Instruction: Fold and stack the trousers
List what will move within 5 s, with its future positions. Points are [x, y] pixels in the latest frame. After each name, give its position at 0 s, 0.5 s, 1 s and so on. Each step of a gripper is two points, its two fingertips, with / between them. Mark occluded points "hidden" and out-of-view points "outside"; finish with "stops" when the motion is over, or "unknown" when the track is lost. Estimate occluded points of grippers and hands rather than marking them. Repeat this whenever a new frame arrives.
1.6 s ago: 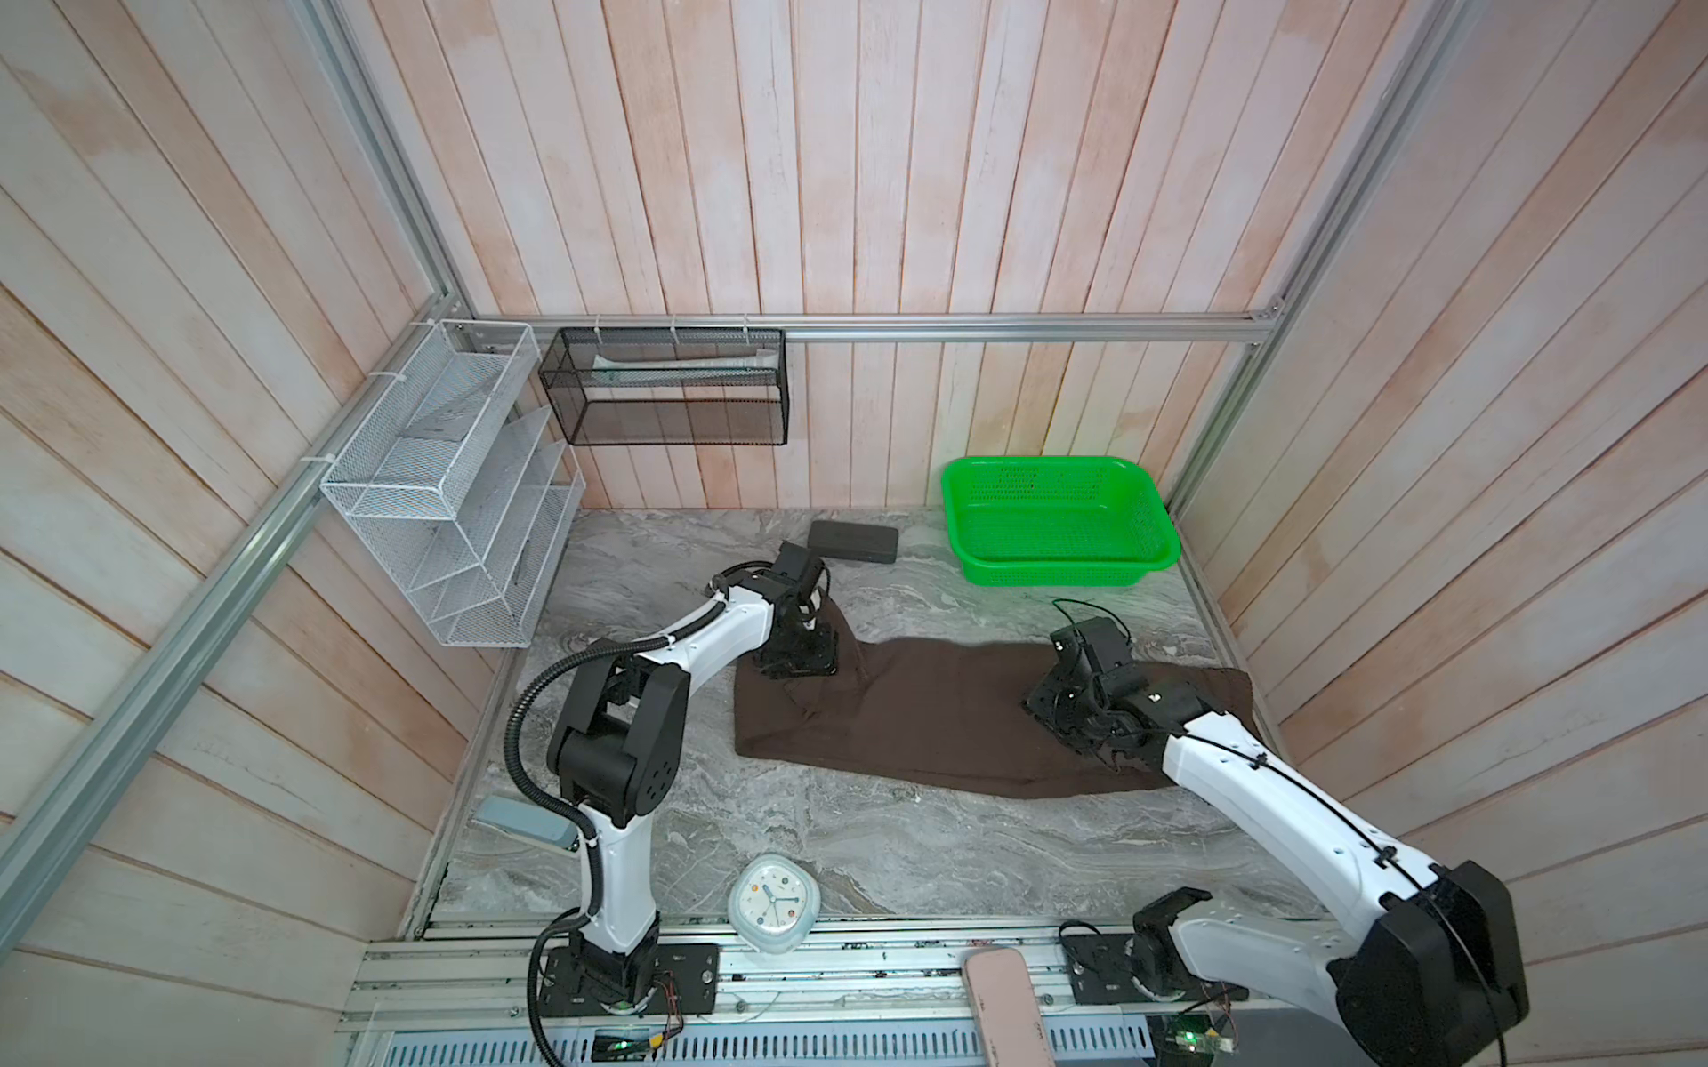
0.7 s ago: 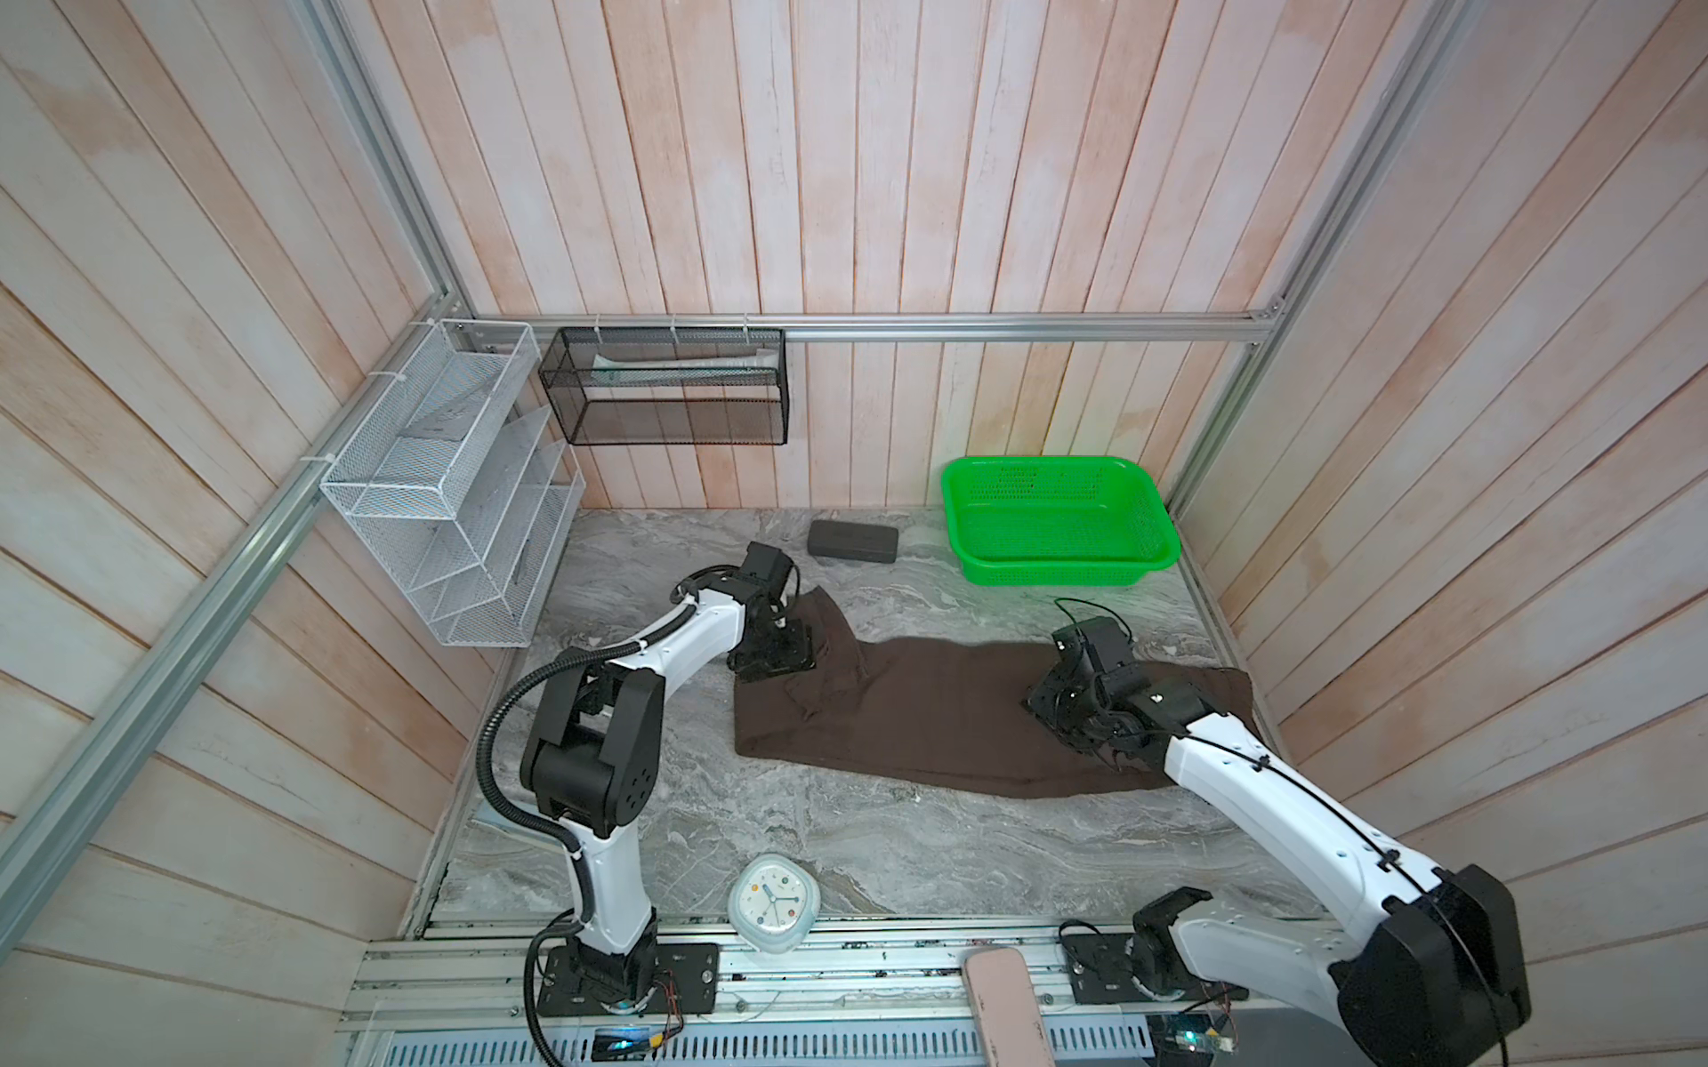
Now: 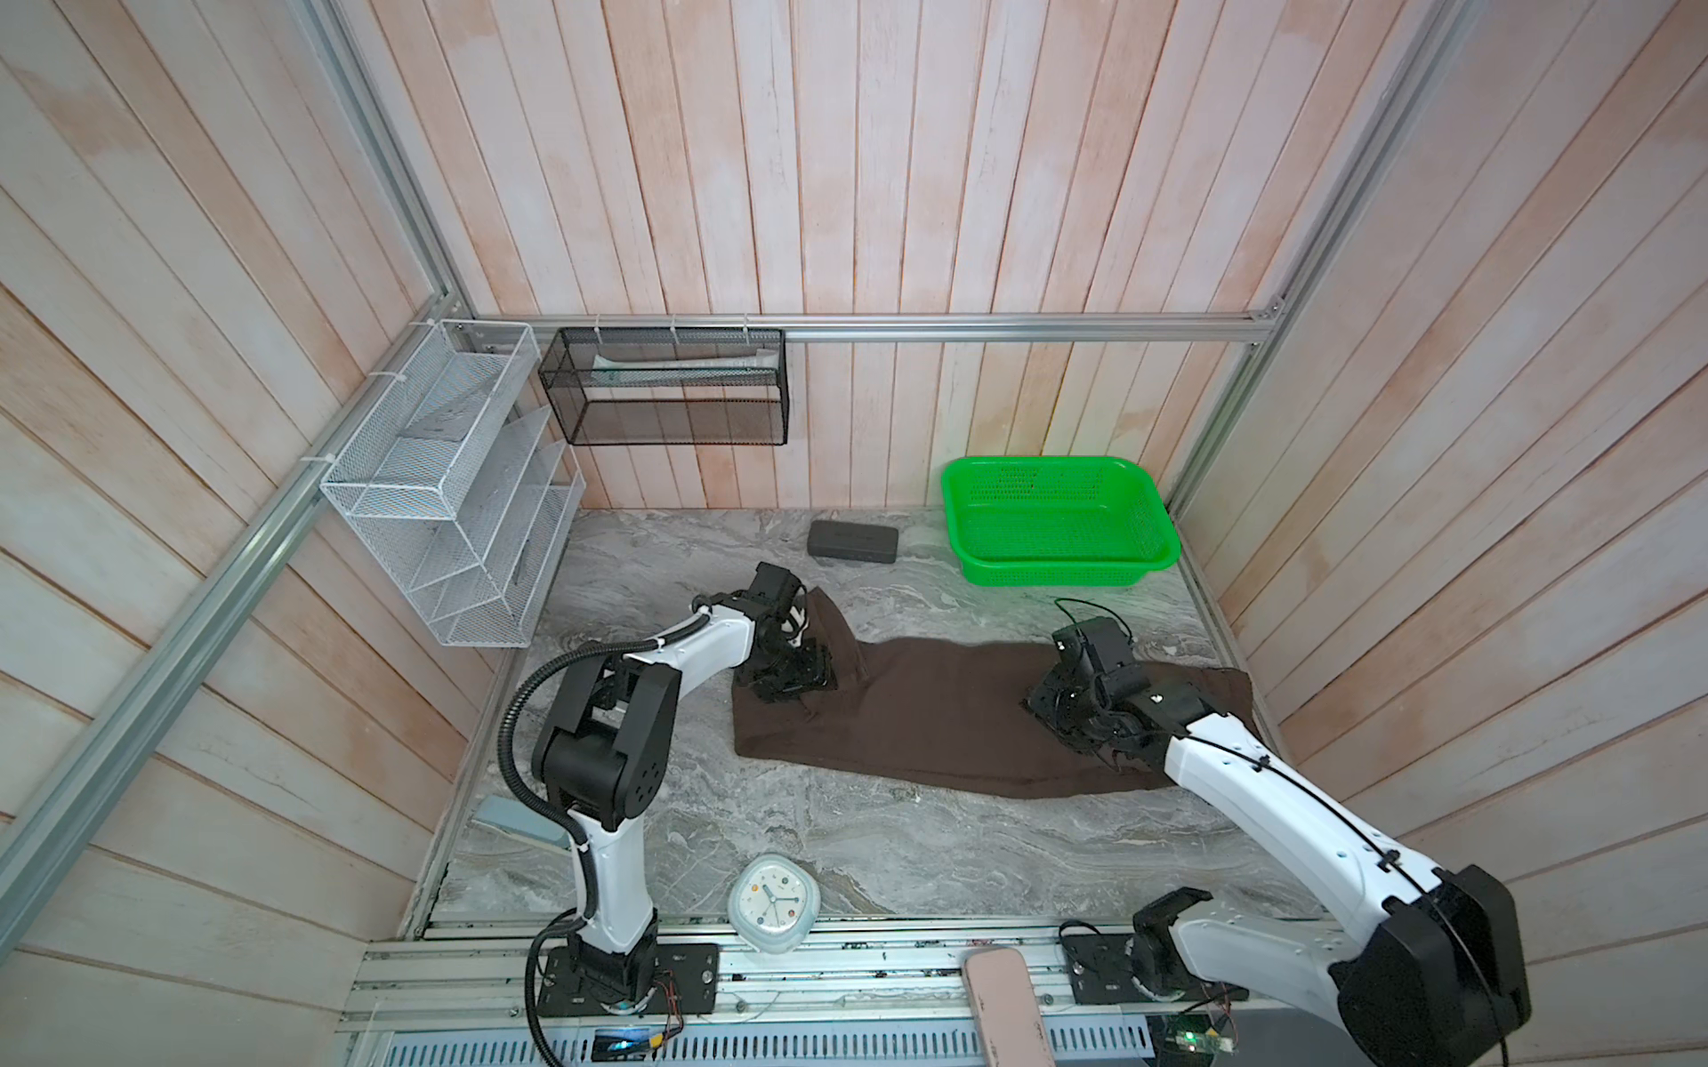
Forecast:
brown trousers: [971, 710] [971, 710] [971, 710] [971, 710] [971, 710] [955, 706] [931, 708] [921, 710] stops
robot's left gripper: [803, 695]/[837, 686] [869, 645]/[908, 641] [825, 666]/[872, 662] [833, 667]/[848, 666] [839, 666]/[839, 666] [764, 607]/[764, 607] [598, 694]/[633, 684] [618, 686]/[663, 670] [636, 705]/[656, 695] [637, 702]/[638, 702] [592, 693]/[592, 693]

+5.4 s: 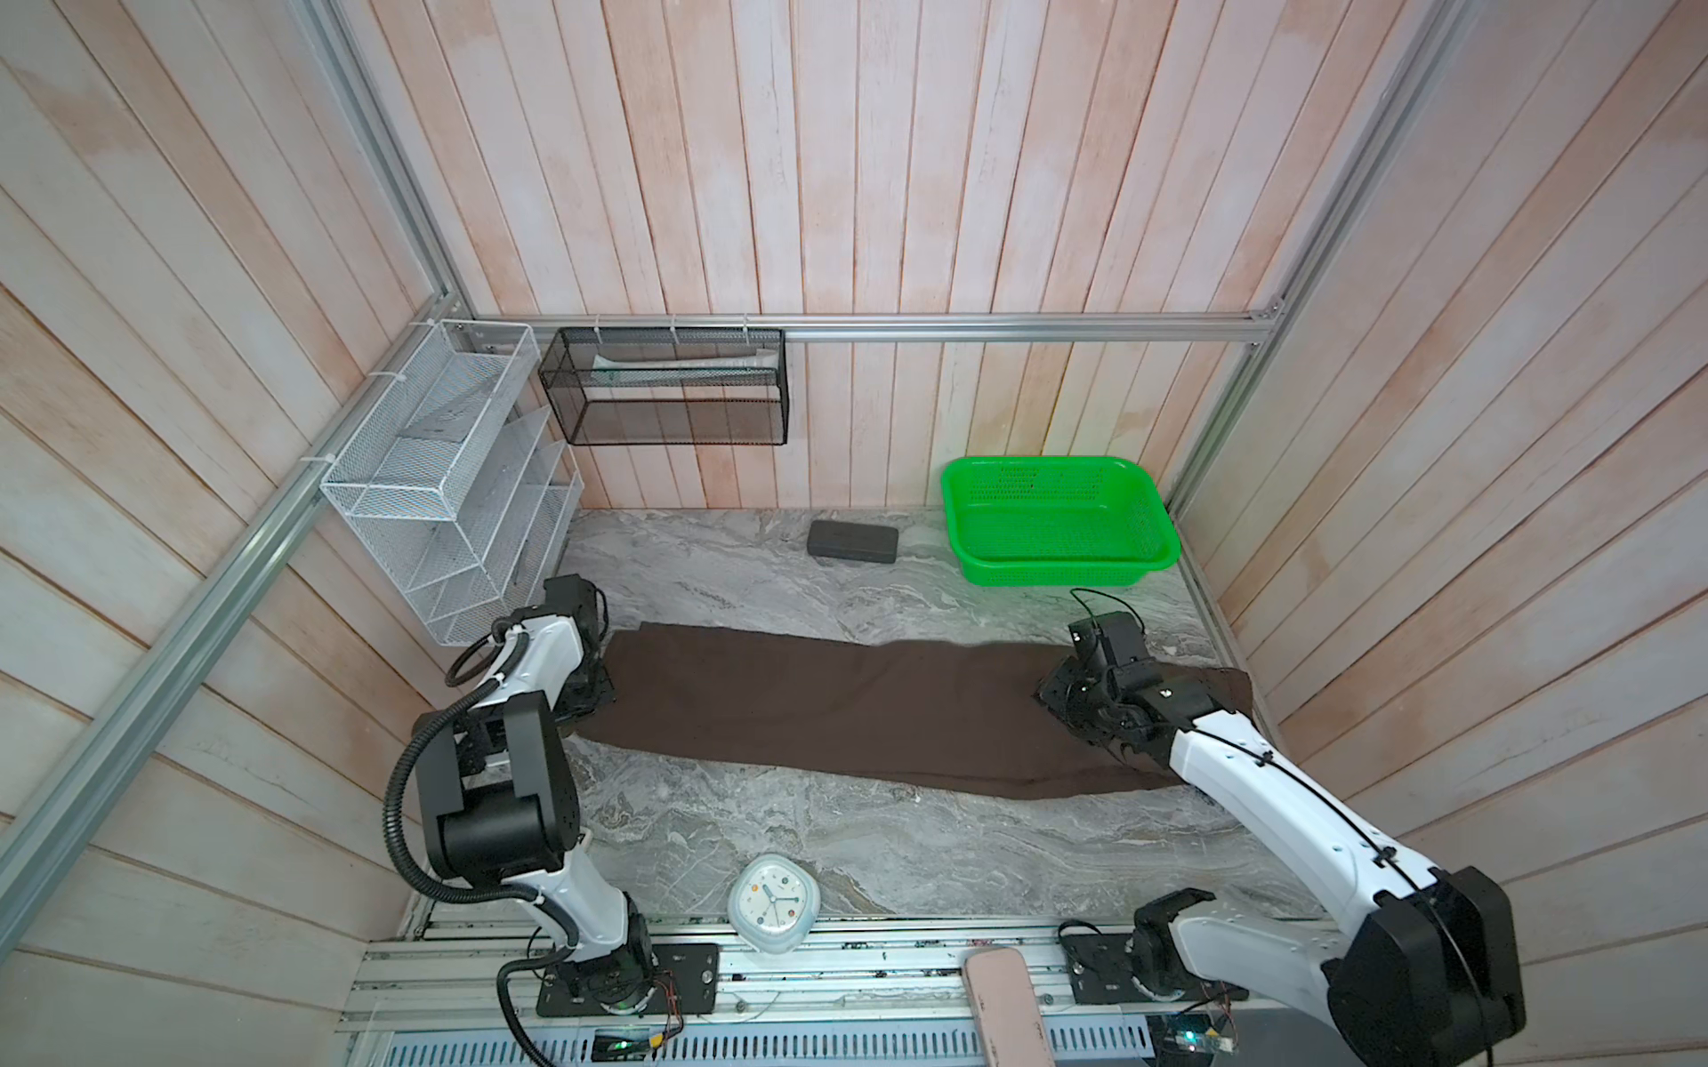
robot's left gripper: [567, 721]/[568, 721] [620, 661]/[660, 649] [682, 704]/[714, 693] [673, 699]/[705, 687] [663, 694]/[694, 680] [656, 670]/[694, 651] [583, 667]/[631, 645] [584, 687]/[631, 666] [606, 700]/[649, 678] [611, 686]/[654, 666] [629, 676]/[669, 661]
robot's right gripper: [1039, 685]/[1065, 707] [1069, 678]/[1097, 702] [1182, 678]/[1207, 712] [1218, 730]/[1234, 768] [1209, 712]/[1221, 746] [1223, 667]/[1238, 701] [1023, 629]/[1053, 647] [965, 697]/[997, 708] [1002, 695]/[1034, 709] stops

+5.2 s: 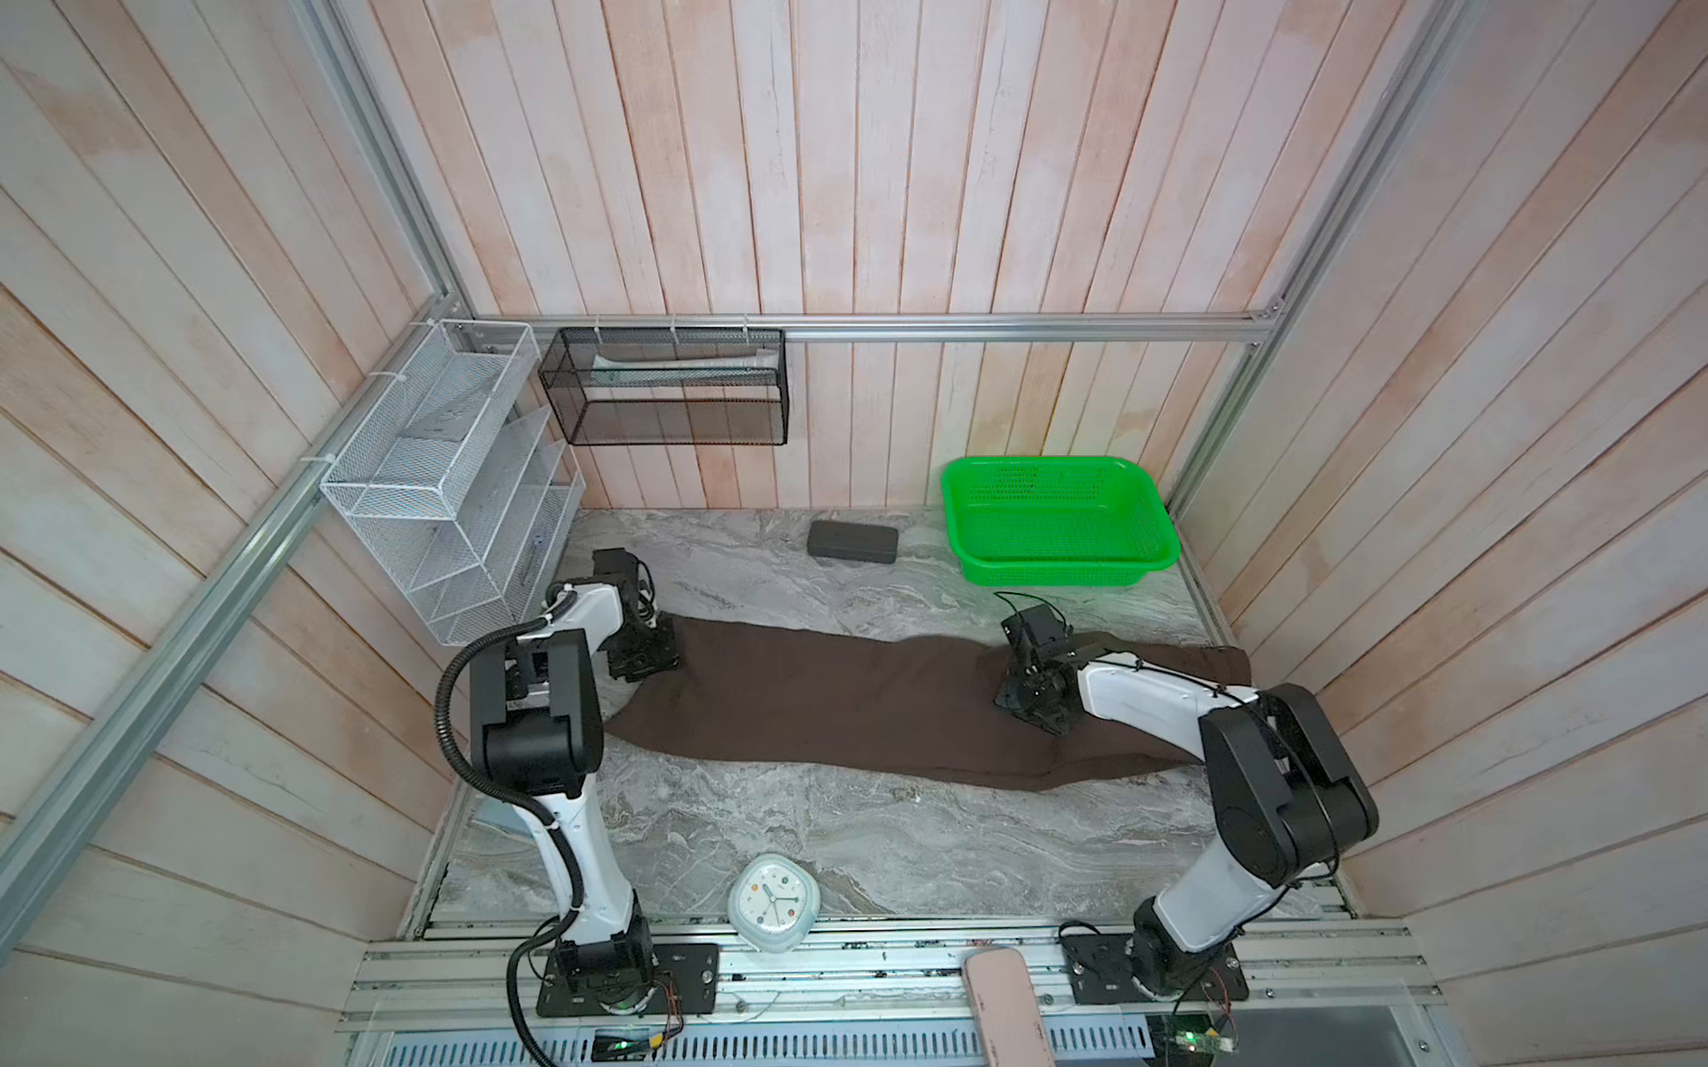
brown trousers: [921, 704] [902, 696] [862, 696] [921, 699] [943, 701] stops
robot's left gripper: [660, 674]/[682, 667] [629, 644]/[632, 643] [600, 632]/[603, 632] [779, 637]/[781, 636] [883, 638]/[885, 638] [910, 662]/[943, 660] [815, 614]/[854, 603] [724, 690]/[762, 677] [706, 679]/[744, 664] [702, 681]/[739, 667] [735, 698]/[765, 685]
robot's right gripper: [1004, 699]/[1036, 713] [973, 694]/[1007, 706] [949, 664]/[984, 675] [979, 644]/[1016, 659] [1014, 644]/[1051, 661] [1021, 647]/[1058, 664] [980, 647]/[1017, 659] [895, 671]/[936, 673] [910, 683]/[953, 682] [969, 660]/[1016, 664] [996, 643]/[1045, 652]

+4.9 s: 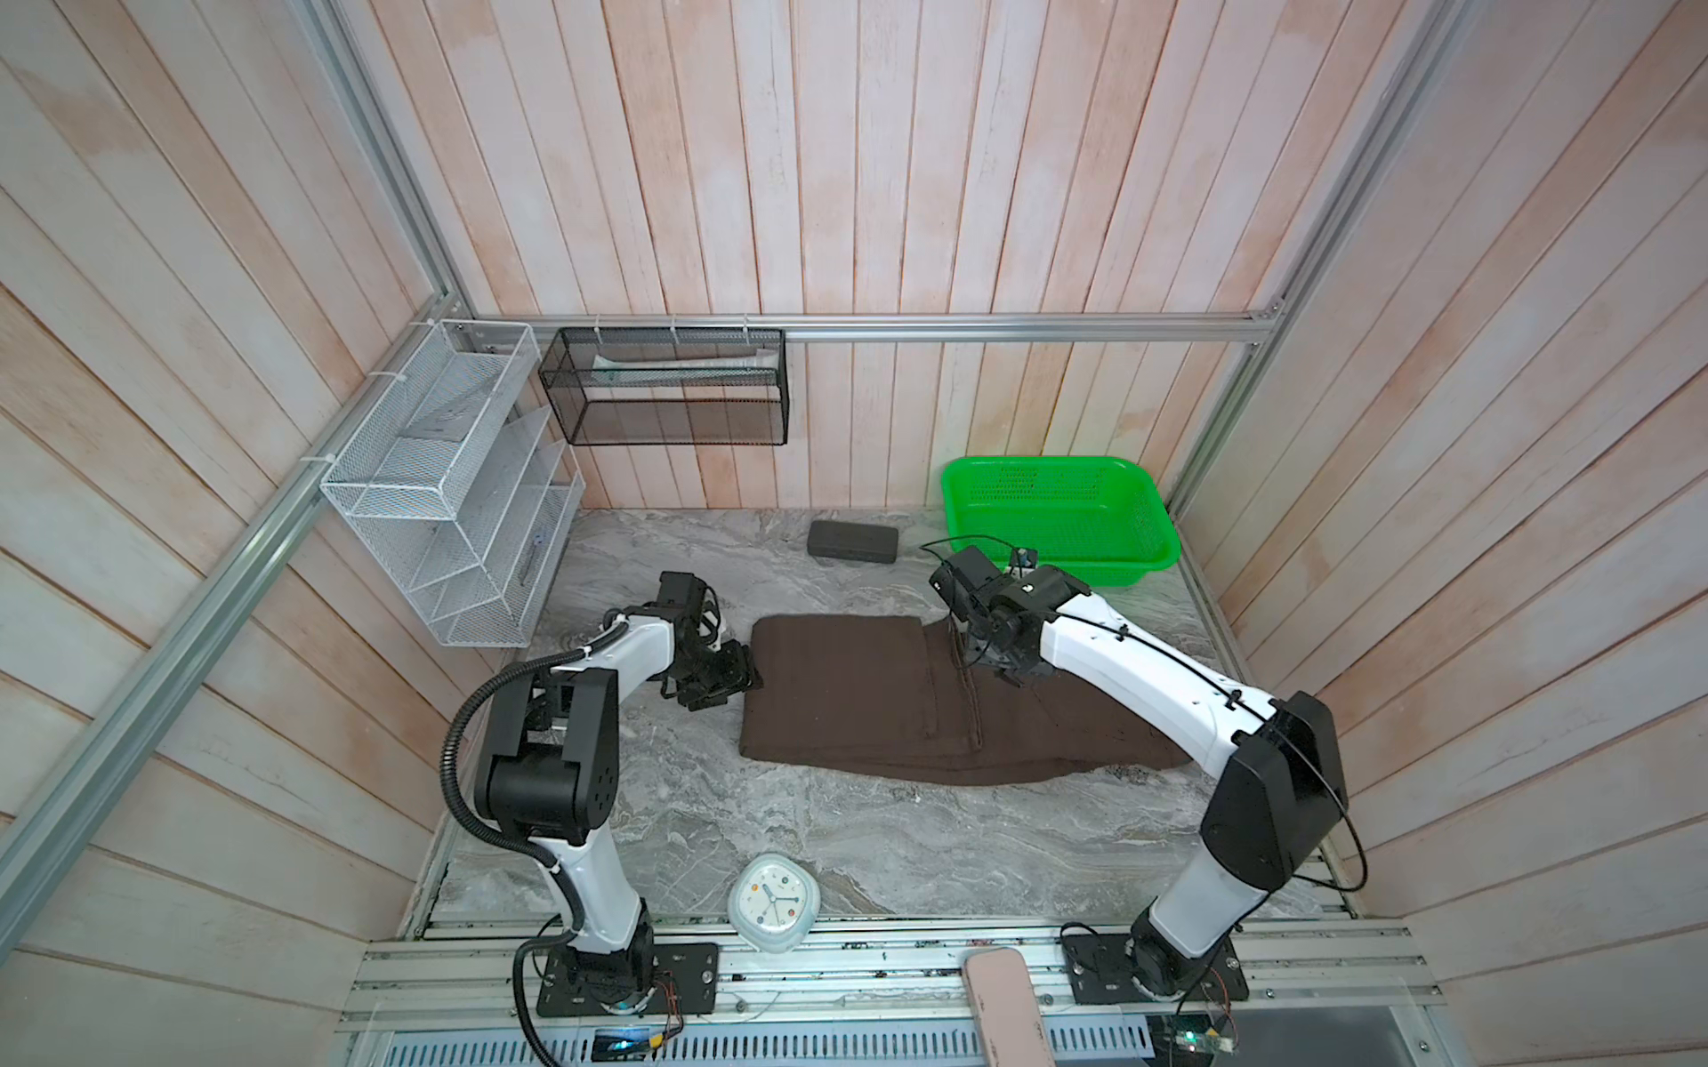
brown trousers: [947, 699] [915, 690] [883, 681] [840, 678] [826, 678] [827, 678] [825, 678] [820, 676] [817, 675] stops
robot's left gripper: [728, 698]/[762, 685] [766, 695]/[777, 689] [732, 629]/[733, 629] [641, 646]/[642, 646] [693, 611]/[695, 610] [671, 618]/[673, 617] [669, 619]/[670, 619] [658, 621]/[660, 621] [654, 626]/[655, 625] stops
robot's right gripper: [991, 643]/[1040, 651] [1040, 643]/[1089, 659] [1100, 641]/[1144, 669] [1094, 646]/[1135, 675] [1040, 668]/[1069, 689] [1019, 684]/[1046, 709] [1008, 712]/[1030, 741] [1012, 674]/[1012, 675] [1022, 667]/[1022, 668] [1024, 632]/[1056, 652] [1002, 647]/[1021, 657]

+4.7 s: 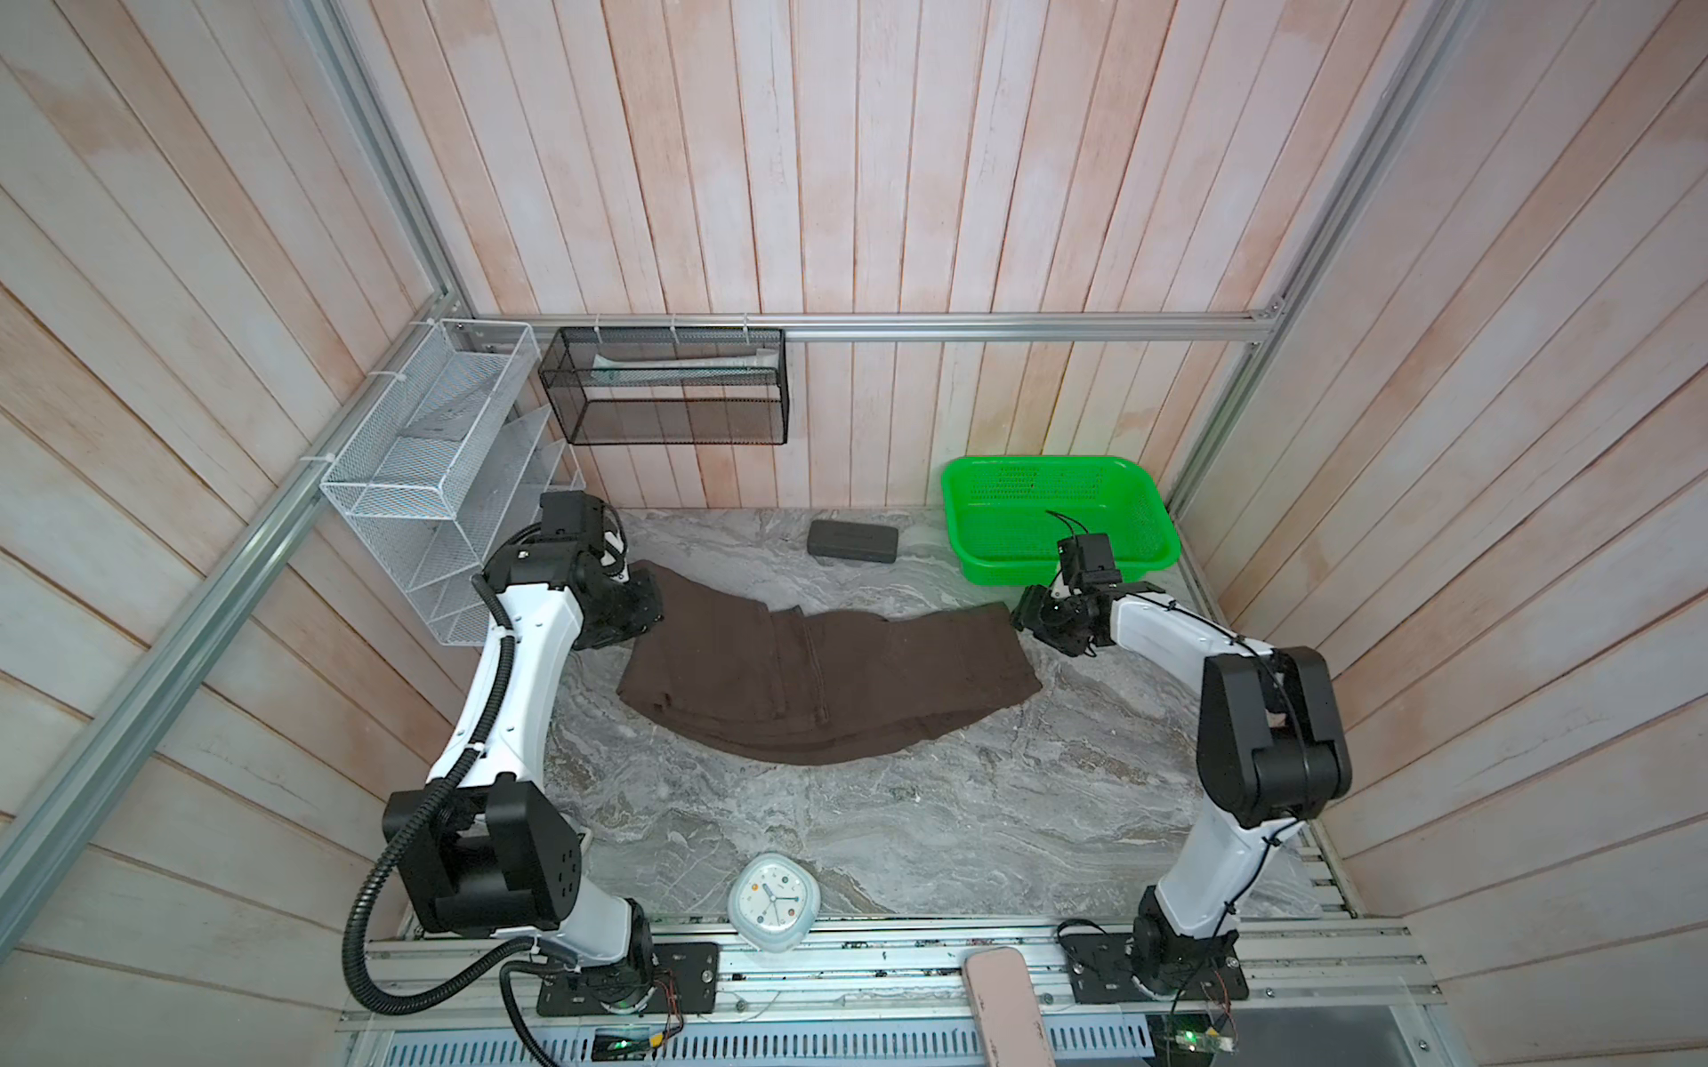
brown trousers: [814, 672] [801, 667] [798, 678] [862, 695] [892, 701] [894, 697] [891, 694] [891, 694] [891, 694] [913, 686] [913, 688]
robot's left gripper: [650, 622]/[652, 621] [632, 612]/[634, 611] [662, 597]/[664, 597] [859, 625]/[861, 625] [965, 636]/[967, 636] [979, 666]/[980, 666] [987, 677]/[1021, 676] [798, 634]/[842, 619] [739, 682]/[776, 662] [733, 678]/[771, 660] [757, 698]/[797, 679]
robot's right gripper: [1010, 618]/[1042, 635] [1005, 672]/[1015, 676] [991, 709]/[1003, 714] [987, 703]/[997, 709] [985, 701]/[994, 707] [989, 704]/[998, 710] [1032, 681]/[1049, 694] [977, 697]/[1011, 714] [967, 701]/[968, 701] [994, 663]/[995, 663] [1003, 693]/[1026, 701]

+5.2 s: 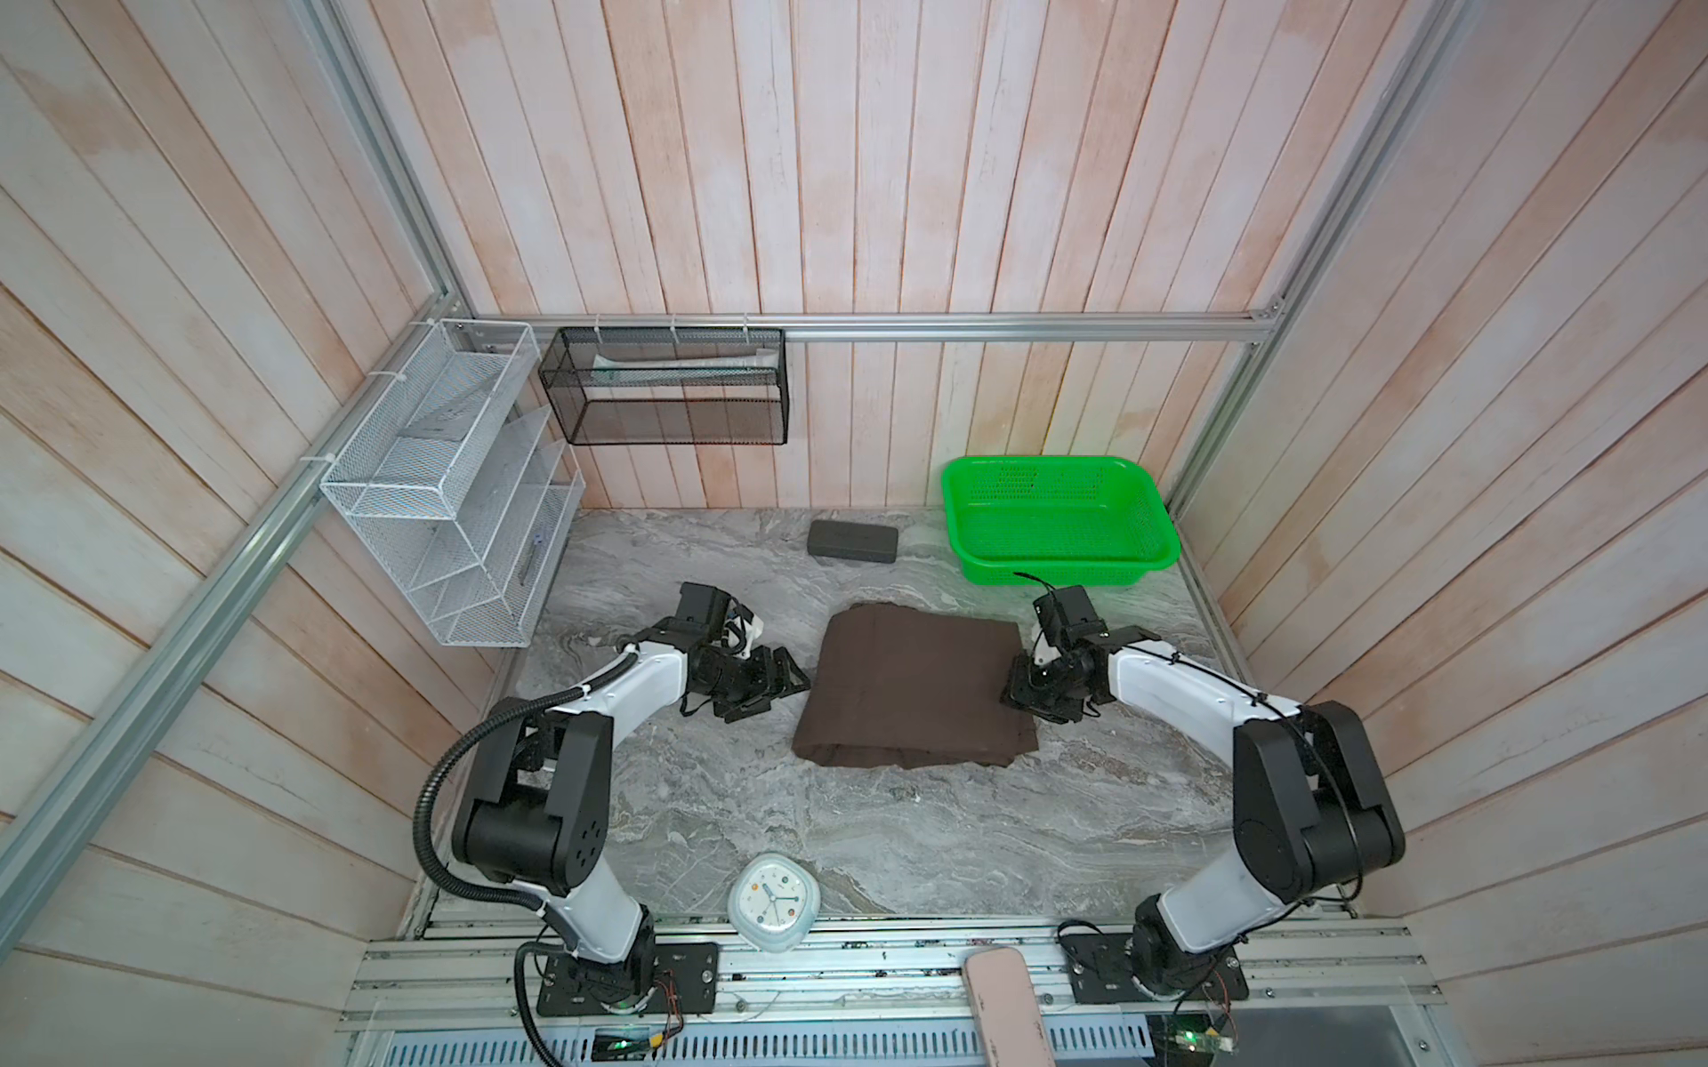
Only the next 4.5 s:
brown trousers: [913, 688] [913, 688] [915, 686] [915, 686] [913, 684] [909, 663] [846, 610] [770, 591] [740, 611] [742, 616]
robot's left gripper: [772, 705]/[810, 686] [803, 716]/[832, 694] [823, 712]/[842, 694] [836, 694]/[838, 692] [838, 689]/[840, 687] [838, 660]/[840, 658] [768, 571]/[770, 569] [678, 594]/[681, 592] [619, 625]/[653, 612] [696, 616]/[737, 601]
robot's right gripper: [1003, 699]/[1026, 708] [997, 706]/[1019, 714] [988, 699]/[1013, 712] [998, 669]/[1043, 699] [976, 682]/[1014, 712] [986, 677]/[988, 678] [945, 579]/[947, 580] [837, 572]/[839, 574] [809, 591]/[834, 603] [863, 564]/[902, 576]

